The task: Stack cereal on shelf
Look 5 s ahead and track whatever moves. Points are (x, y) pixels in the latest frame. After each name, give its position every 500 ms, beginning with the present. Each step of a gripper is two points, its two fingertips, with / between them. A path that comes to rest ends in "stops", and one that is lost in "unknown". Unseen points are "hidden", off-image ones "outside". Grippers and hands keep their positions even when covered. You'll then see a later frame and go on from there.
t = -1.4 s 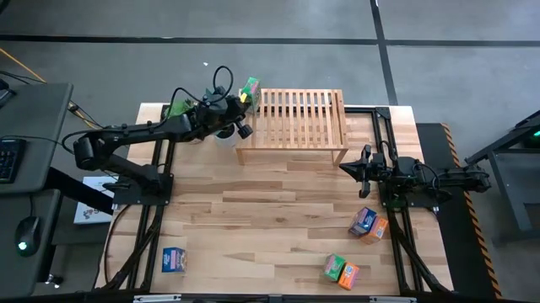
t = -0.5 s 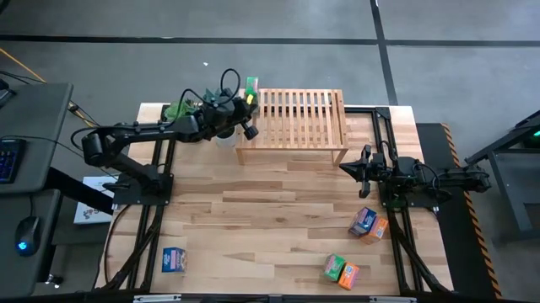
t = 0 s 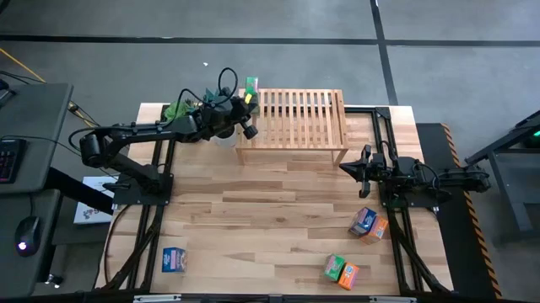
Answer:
robot's left gripper: (256, 105)/(256, 105) (253, 115)/(253, 115) (239, 145)/(239, 145) (228, 151)/(228, 151) (227, 150)/(227, 150) (227, 151)/(227, 151) (213, 154)/(213, 154) (212, 157)/(212, 157) stops
robot's right gripper: (339, 165)/(339, 165) (339, 165)/(339, 165) (339, 165)/(339, 165) (339, 165)/(339, 165) (339, 165)/(339, 165) (339, 165)/(339, 165) (339, 165)/(339, 165) (339, 165)/(339, 165) (339, 165)/(339, 165) (339, 165)/(339, 165) (359, 169)/(359, 169)

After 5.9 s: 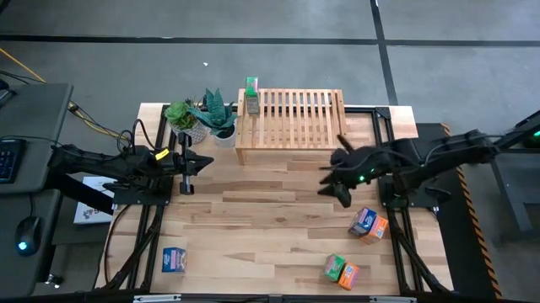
green cereal box: (334, 267) hidden hidden (334, 267) hidden hidden (334, 267) hidden hidden hidden (333, 247)
robot's right gripper: (318, 196)/(321, 187) (330, 260)/(339, 255) (321, 289)/(329, 283) (336, 277)/(346, 266) (331, 278)/(341, 267) (336, 273)/(337, 272) (331, 275)/(331, 275) (333, 272)/(333, 272) (334, 273)/(334, 273) (337, 266)/(337, 266) (333, 245)/(333, 245)

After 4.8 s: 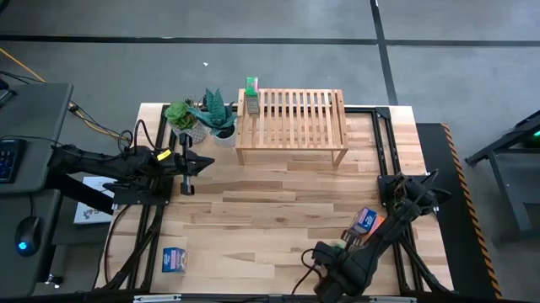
green cereal box: (334, 254) (332, 237) hidden hidden hidden hidden (334, 240) (335, 235) (335, 232) hidden hidden
robot's right gripper: (333, 256)/(333, 256) (328, 238)/(328, 238) (321, 229)/(321, 229) (321, 225)/(321, 225) (320, 222)/(323, 220) (325, 232)/(339, 224) (324, 238)/(339, 235) (328, 232)/(343, 230) (328, 228)/(342, 228) (323, 244)/(333, 232) (339, 252)/(336, 235)

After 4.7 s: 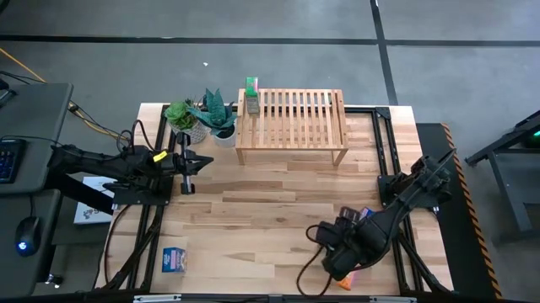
robot's left gripper: (213, 159)/(213, 159) (214, 160)/(214, 160) (215, 171)/(215, 171) (223, 173)/(223, 173) stops
robot's right gripper: (328, 248)/(332, 232) (340, 249)/(336, 232) (336, 235)/(331, 219) (341, 228)/(335, 213) (341, 221)/(335, 207) (344, 245)/(334, 231) (341, 247)/(332, 232) (337, 241)/(329, 226) (338, 243)/(330, 228) (345, 244)/(337, 230) (341, 238)/(333, 224)

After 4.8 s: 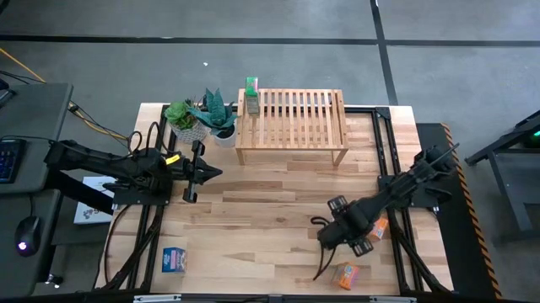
robot's right gripper: (349, 237)/(342, 223) (339, 244)/(329, 230) (332, 243)/(323, 229) (323, 245)/(316, 230) (320, 248)/(315, 232) (323, 247)/(317, 231) (327, 246)/(321, 231) (325, 242)/(318, 228) (325, 241)/(317, 227) (327, 236)/(318, 223) (328, 237)/(317, 225)

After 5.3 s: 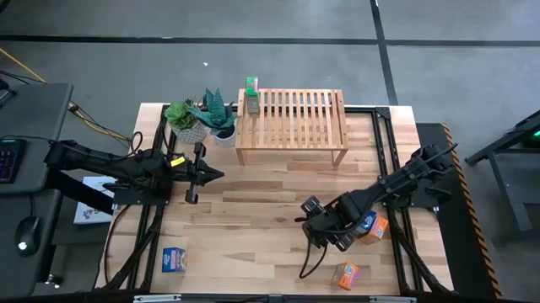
green cereal box: hidden hidden hidden (286, 223) (273, 144) hidden (276, 100) (275, 102) (275, 103) (273, 101) (269, 99)
robot's right gripper: (323, 234)/(313, 222) (323, 237)/(312, 226) (320, 236)/(313, 228) (292, 220)/(286, 211) (283, 113)/(287, 103) (286, 98)/(292, 91) (278, 104)/(283, 96) (279, 107)/(284, 100) (278, 109)/(283, 102) (276, 108)/(283, 98) (268, 101)/(275, 91)

